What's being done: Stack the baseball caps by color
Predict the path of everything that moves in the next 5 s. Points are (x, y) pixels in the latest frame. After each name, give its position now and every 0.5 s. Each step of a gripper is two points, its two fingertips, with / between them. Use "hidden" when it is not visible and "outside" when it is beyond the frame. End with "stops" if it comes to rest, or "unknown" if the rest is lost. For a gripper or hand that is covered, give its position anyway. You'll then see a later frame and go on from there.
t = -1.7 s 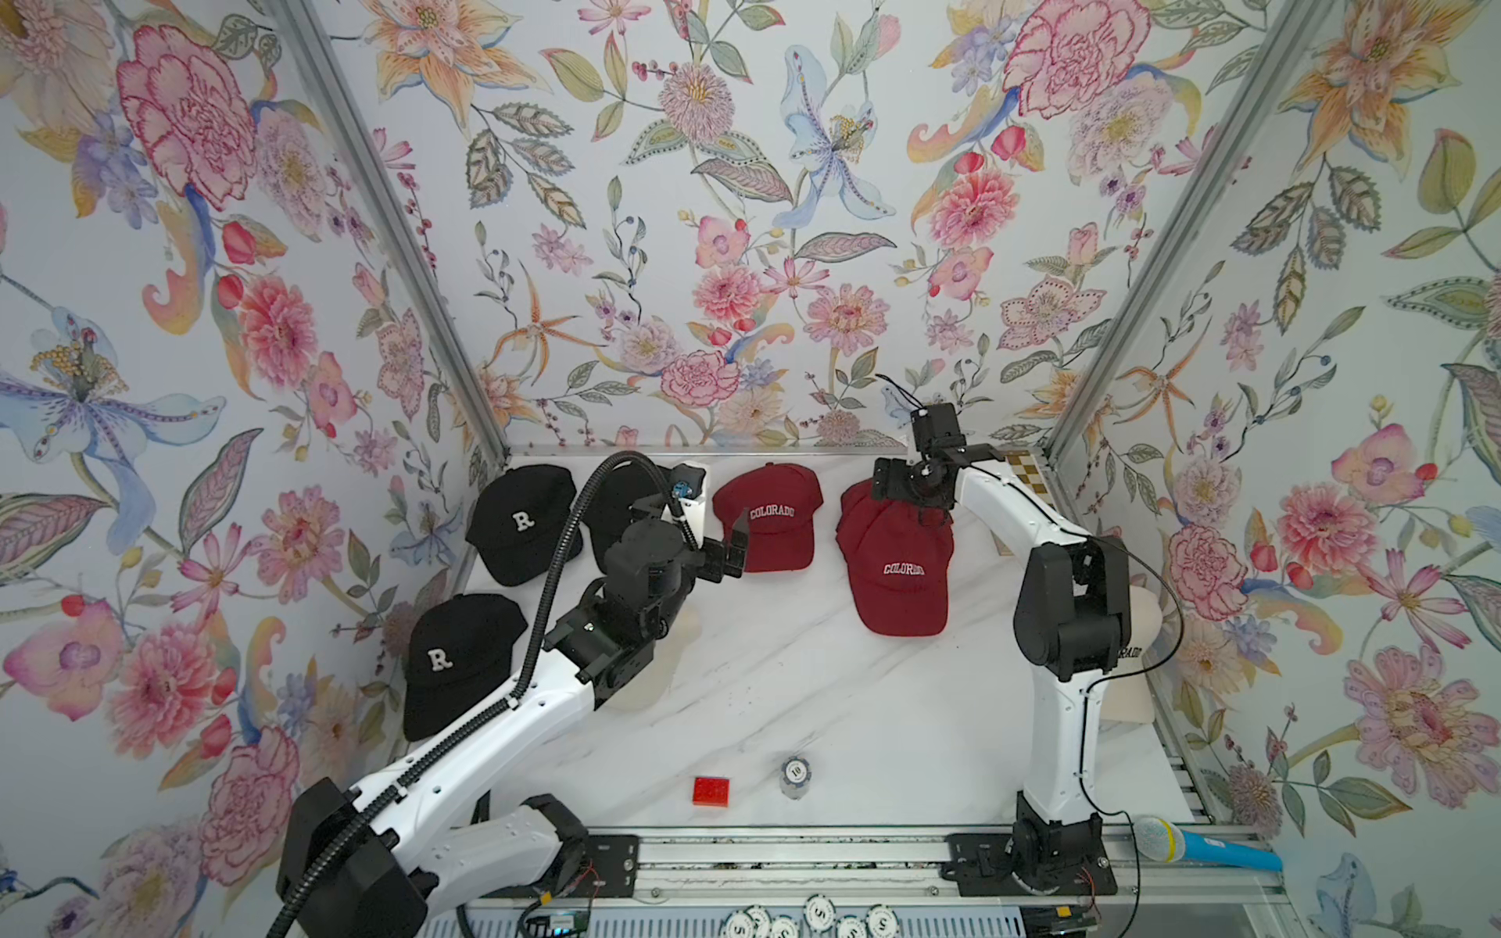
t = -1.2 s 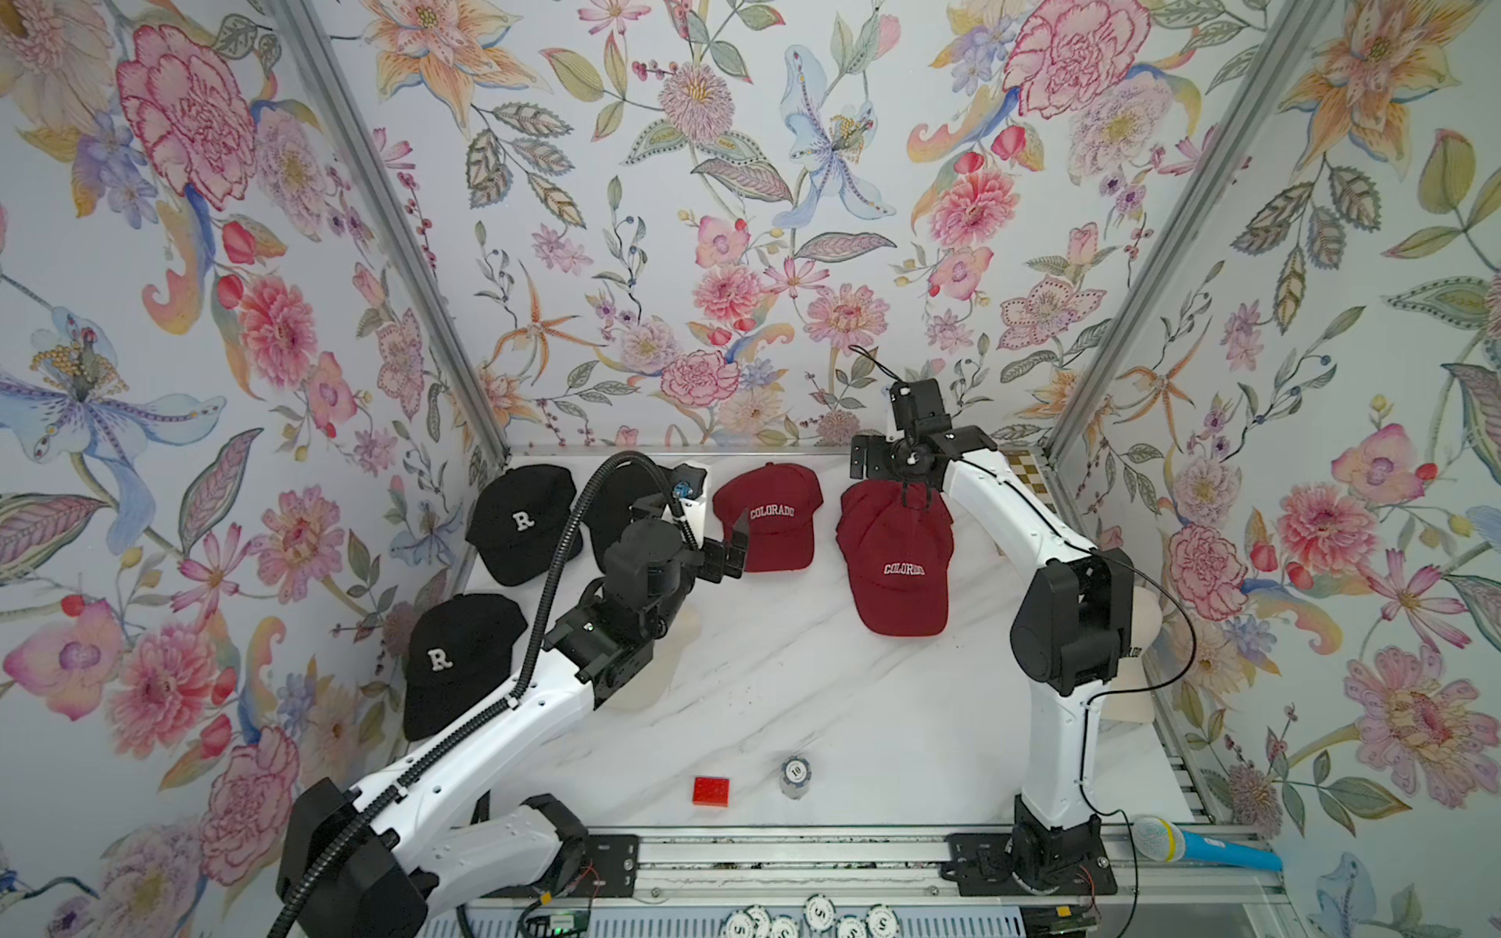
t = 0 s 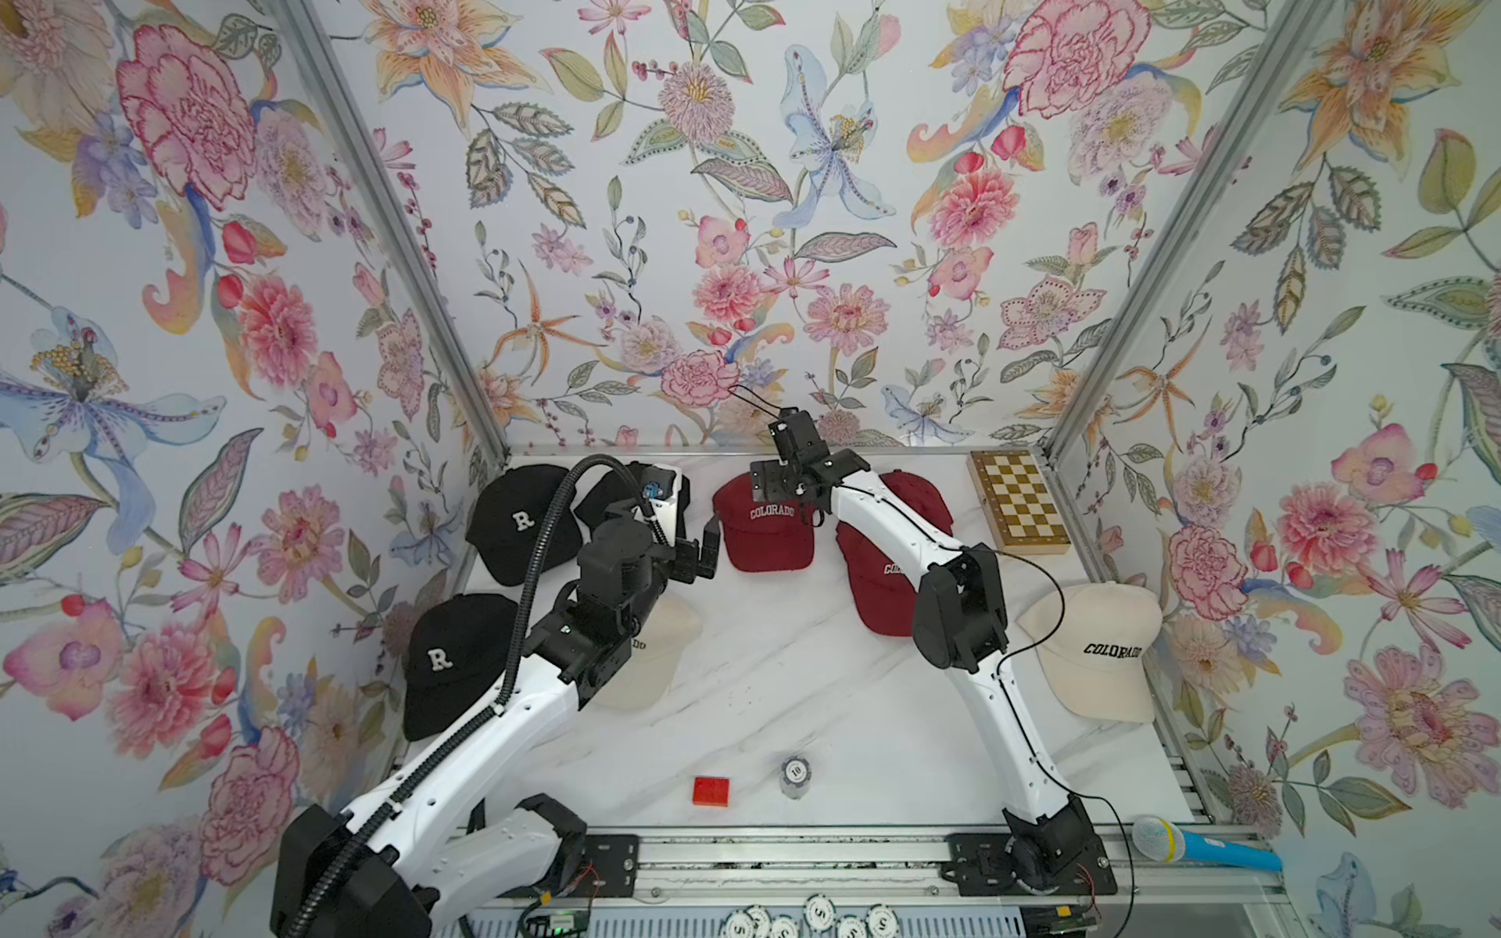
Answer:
dark red baseball cap: (767, 516) (765, 512) (765, 509) (766, 509) (768, 509) (769, 489) (781, 472) (829, 482) (893, 529) (922, 570) (938, 579)
robot's left gripper: (651, 499)/(716, 515) (655, 501)/(719, 518) (653, 497)/(716, 514) (653, 497)/(716, 514) (652, 497)/(716, 513) (649, 495)/(713, 510) (648, 495)/(712, 510) (662, 491)/(725, 504) (720, 495)/(782, 515) (733, 513)/(791, 536) (765, 535)/(820, 559)
robot's right gripper: (757, 479)/(807, 474) (752, 486)/(802, 482) (757, 492)/(792, 490) (766, 492)/(778, 492) (770, 496)/(773, 496) (772, 473)/(775, 473) (786, 461)/(788, 461) (842, 453)/(845, 453) (915, 512)/(921, 512) (947, 557)/(955, 558) (954, 565)/(962, 565)

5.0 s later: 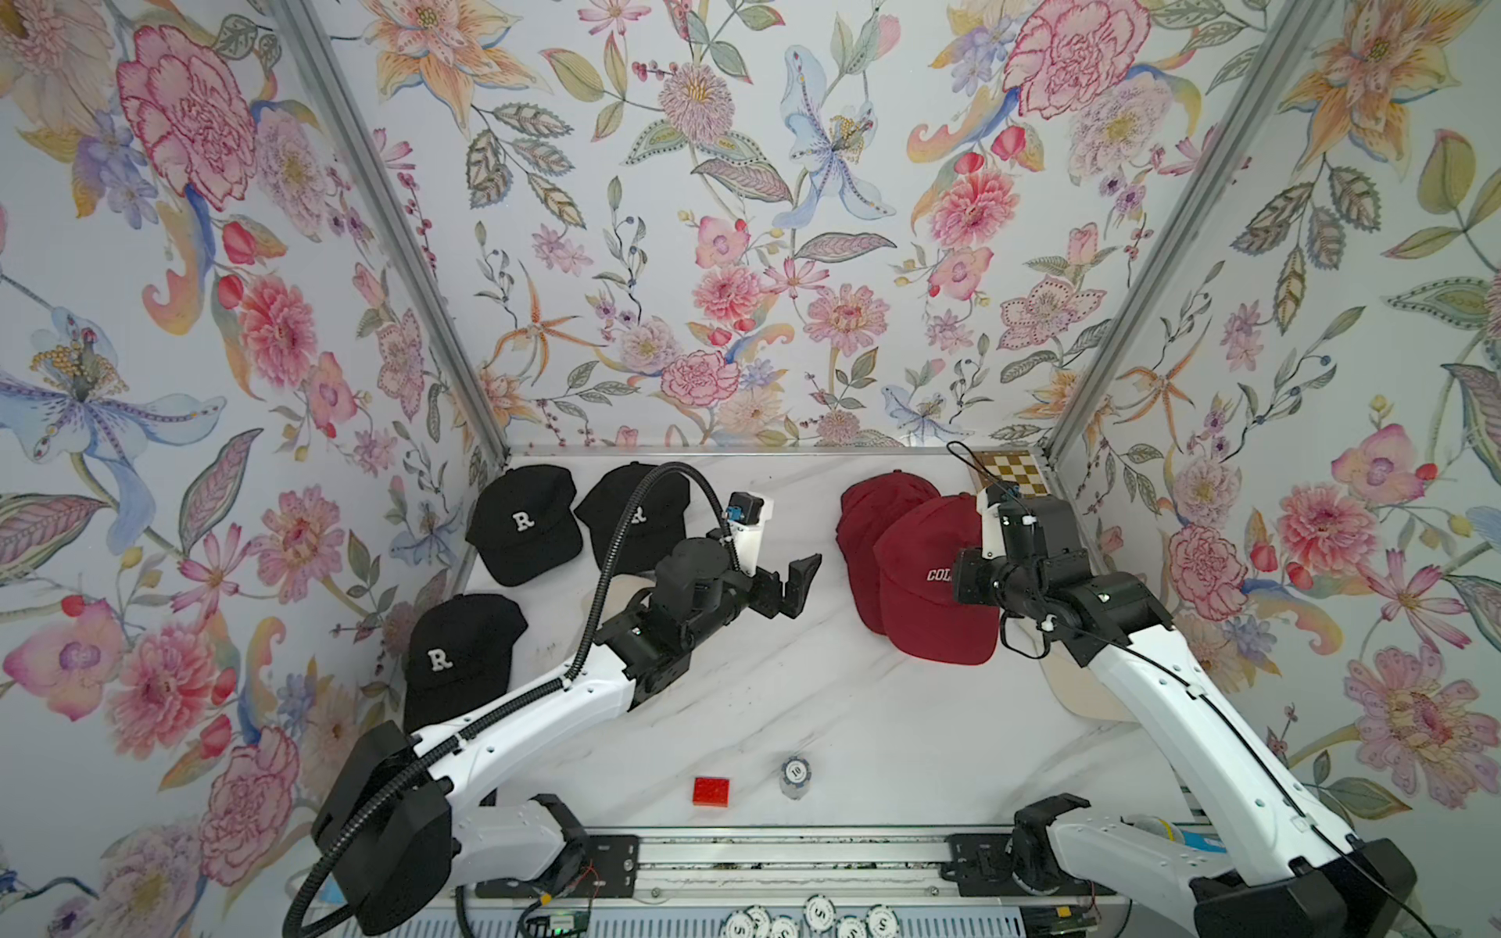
dark red baseball cap: (938, 579) (920, 569) (912, 560) (907, 563) (902, 565) stops
robot's left gripper: (765, 535)/(820, 559) (768, 518)/(825, 541) (767, 511)/(826, 533) (772, 507)/(831, 529) (770, 507)/(829, 528) (759, 510)/(819, 532) (748, 518)/(808, 539) (741, 518)/(802, 539) (729, 528)/(790, 550) (705, 546)/(767, 567) (664, 562)/(728, 575)
robot's right gripper: (954, 565)/(962, 565) (934, 557)/(941, 556) (930, 547)/(937, 546) (918, 552)/(924, 551) (911, 559)/(921, 557) (906, 562)/(922, 560) (903, 558)/(919, 557) (900, 560)/(940, 558) (921, 518)/(981, 516) (933, 518)/(997, 520) (874, 532)/(934, 530)

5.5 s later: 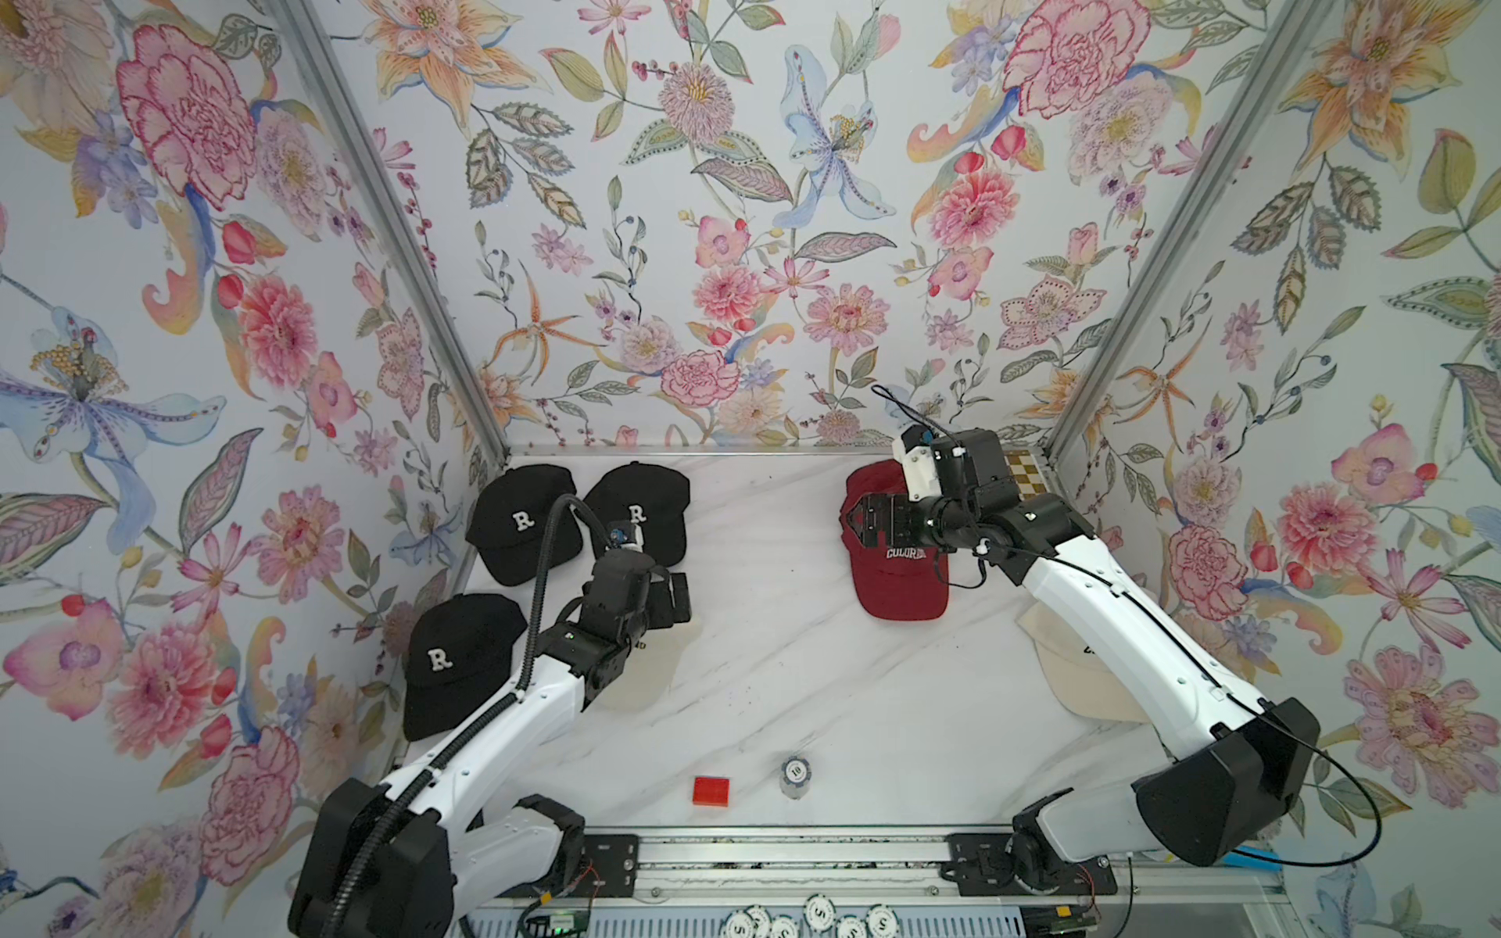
beige baseball cap: (636, 650) (636, 650) (636, 650) (636, 650) (640, 650) (645, 651) (650, 652) (693, 635) (722, 617) (734, 607) (736, 606)
robot's left gripper: (623, 587)/(682, 580) (616, 576)/(672, 581) (611, 587)/(665, 601) (610, 593)/(653, 602) (616, 609)/(662, 617) (609, 618)/(663, 618) (641, 629)/(677, 619) (693, 610)/(725, 600) (726, 565)/(759, 563) (710, 563)/(748, 578) (720, 581)/(752, 597)
robot's right gripper: (848, 517)/(903, 516) (845, 504)/(896, 505) (819, 511)/(865, 511) (809, 517)/(855, 516) (826, 508)/(873, 508) (828, 511)/(875, 512) (833, 516)/(880, 516) (845, 519)/(893, 519) (864, 524)/(912, 527) (869, 524)/(919, 529) (874, 526)/(926, 531)

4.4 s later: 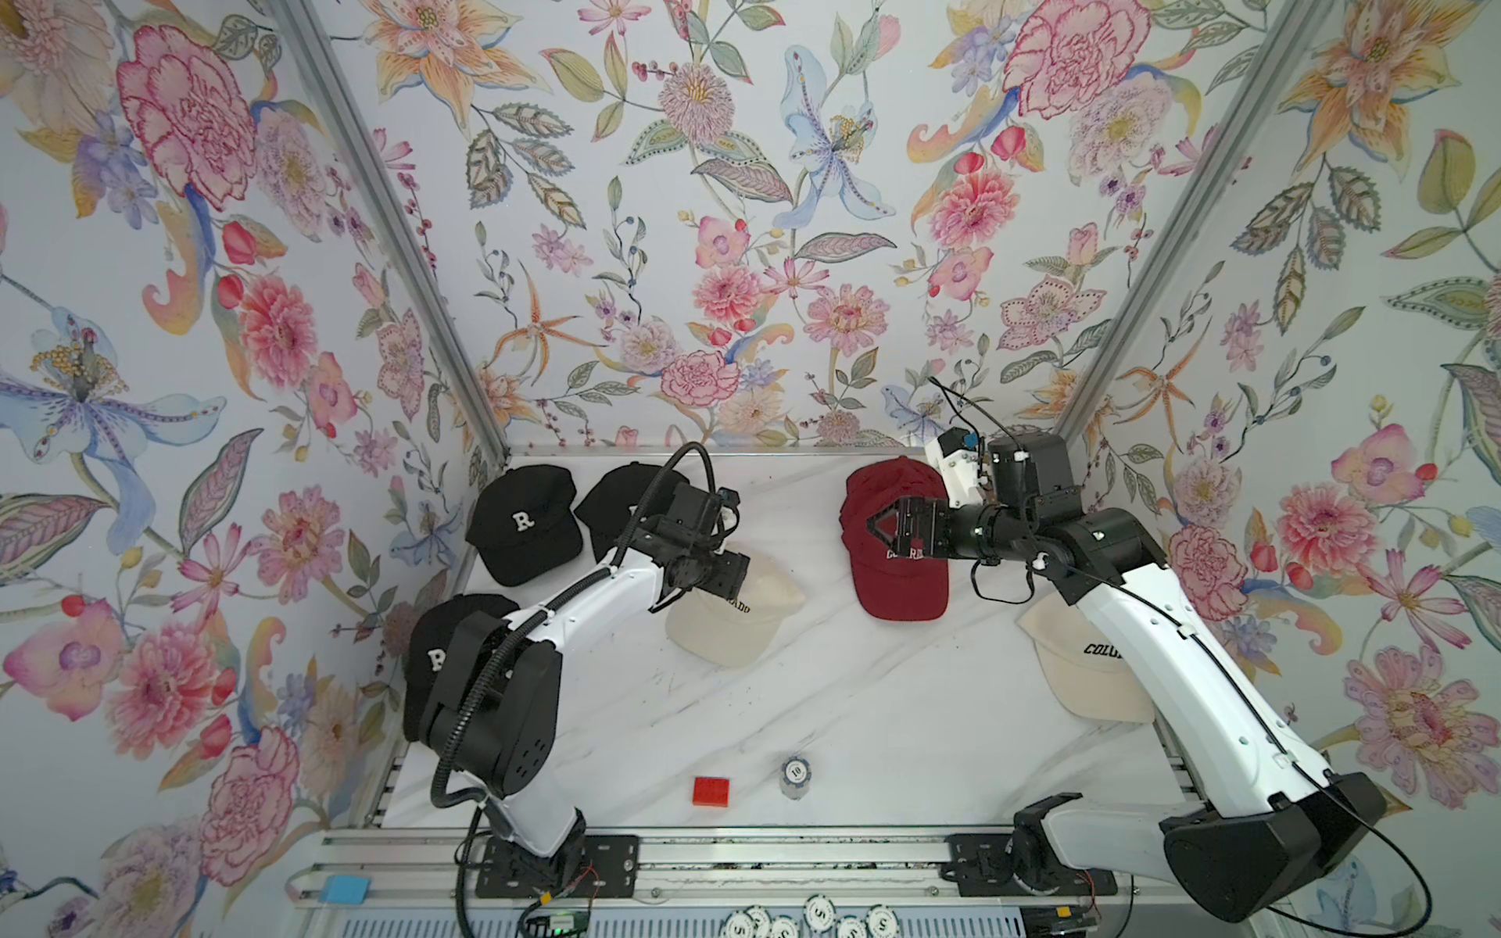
beige baseball cap: (734, 607) (735, 606) (740, 600) (762, 572) stops
robot's left gripper: (709, 562)/(746, 575) (717, 582)/(753, 599) (740, 587)/(740, 588) (760, 551)/(760, 551) (769, 549)/(769, 549) (747, 550)/(774, 546) (747, 535)/(787, 530) (796, 498)/(848, 505) (828, 497)/(882, 516) stops
robot's right gripper: (868, 524)/(918, 528) (874, 524)/(925, 529) (882, 525)/(934, 532) (894, 522)/(947, 529) (911, 525)/(965, 534) (925, 524)/(980, 535) (966, 519)/(1027, 536) (1066, 558)/(1130, 593) (1104, 579)/(1159, 625) (1092, 584)/(1142, 629) (1044, 573)/(1091, 611)

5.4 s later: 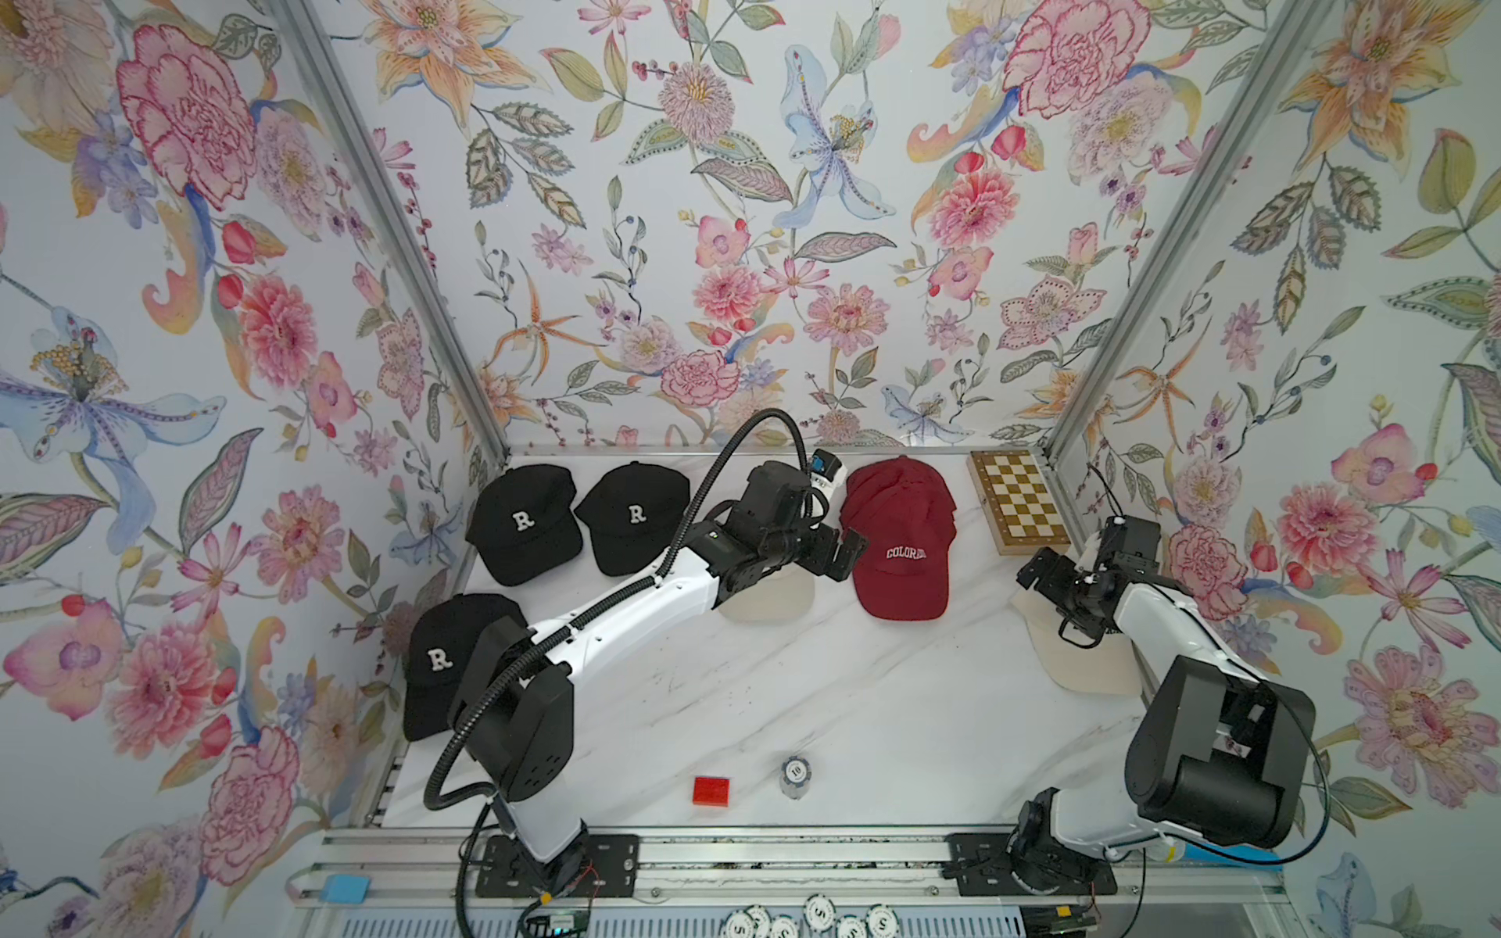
beige baseball cap: (1081, 631) (1080, 629) (1074, 622) (1064, 611) (1048, 590) (1039, 573) (1039, 572) (1038, 568) stops
robot's left gripper: (814, 517)/(866, 543) (811, 518)/(863, 544) (813, 512)/(865, 538) (812, 513)/(864, 540) (807, 519)/(858, 547) (790, 530)/(842, 558) (778, 546)/(830, 573) (769, 542)/(821, 567) (769, 537)/(820, 559) stops
robot's right gripper: (1020, 573)/(1067, 609) (1074, 562)/(1134, 592) (1074, 582)/(1117, 602) (1090, 589)/(1091, 589) (1078, 574)/(1079, 574) (1070, 560)/(1077, 564) (1058, 532)/(1111, 559) (1047, 523)/(1099, 547) (1033, 537)/(1084, 558) (1043, 541)/(1066, 550) (1052, 552)/(1053, 553)

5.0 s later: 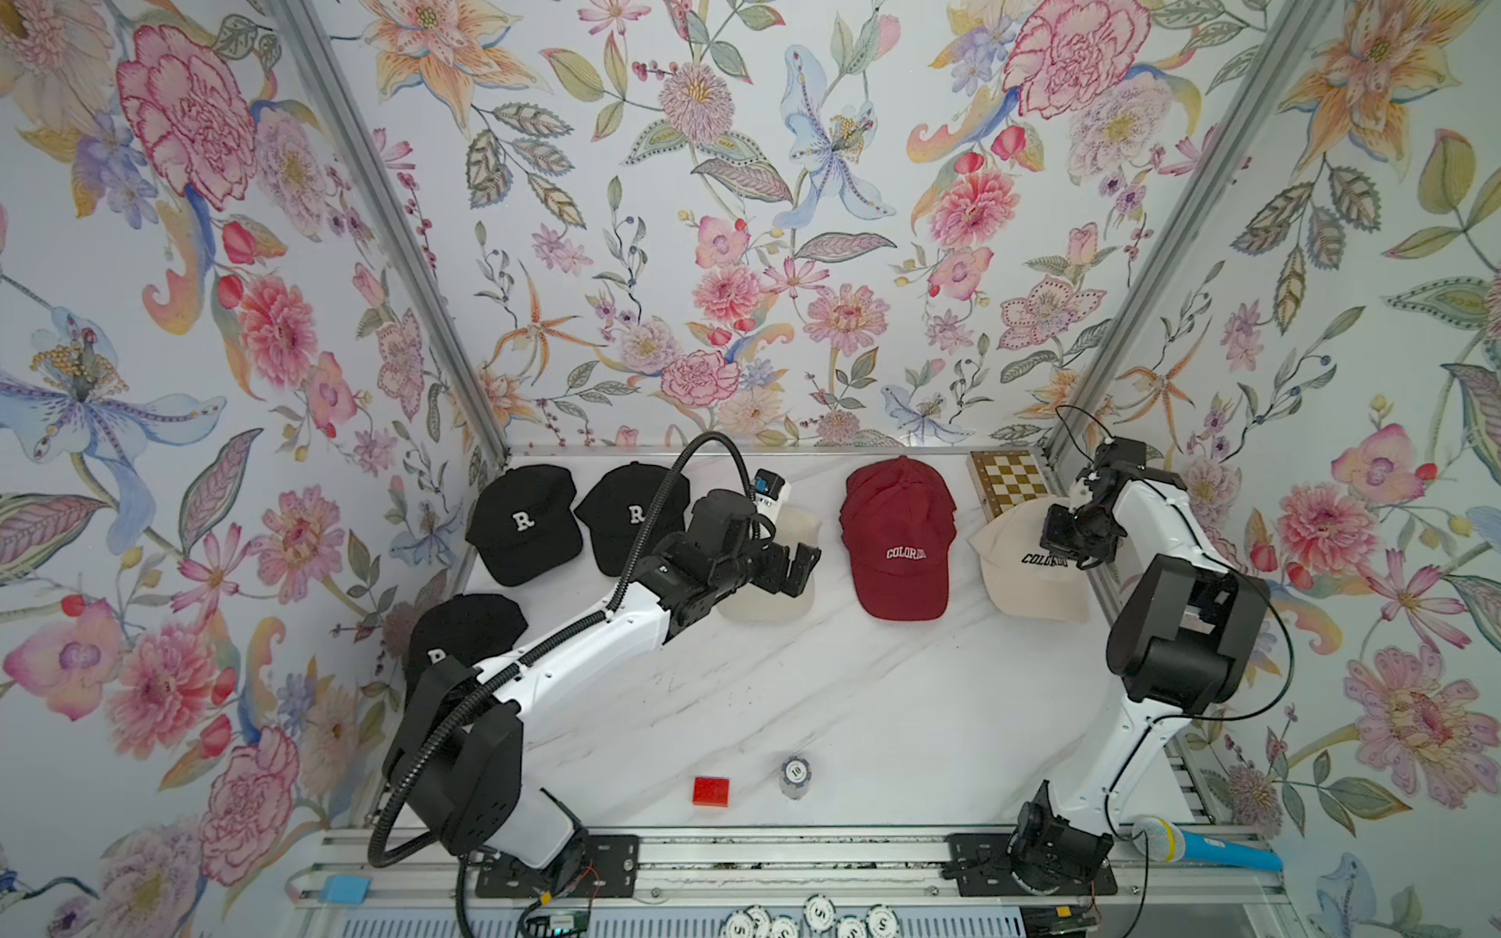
beige baseball cap: (1034, 558) (1020, 518) (908, 498) (782, 523) (760, 543) (761, 553) (762, 564) (760, 570) (770, 561) (786, 548) (786, 546)
robot's left gripper: (765, 532)/(818, 553) (752, 530)/(806, 551) (686, 549)/(746, 568) (648, 574)/(711, 590) (638, 578)/(701, 593) (635, 577)/(699, 592) (634, 576)/(698, 591) (631, 574)/(694, 588) (632, 572)/(695, 586) (638, 556)/(701, 569) (639, 552)/(701, 565)
robot's right gripper: (1052, 552)/(1053, 553) (1043, 512)/(1045, 512) (929, 486)/(931, 486) (788, 514)/(790, 514) (770, 528)/(771, 528) (774, 537)/(775, 537) (771, 551)/(773, 551) (769, 559)/(771, 559) (782, 547)/(783, 547) (788, 536)/(801, 537) (772, 530)/(812, 534)

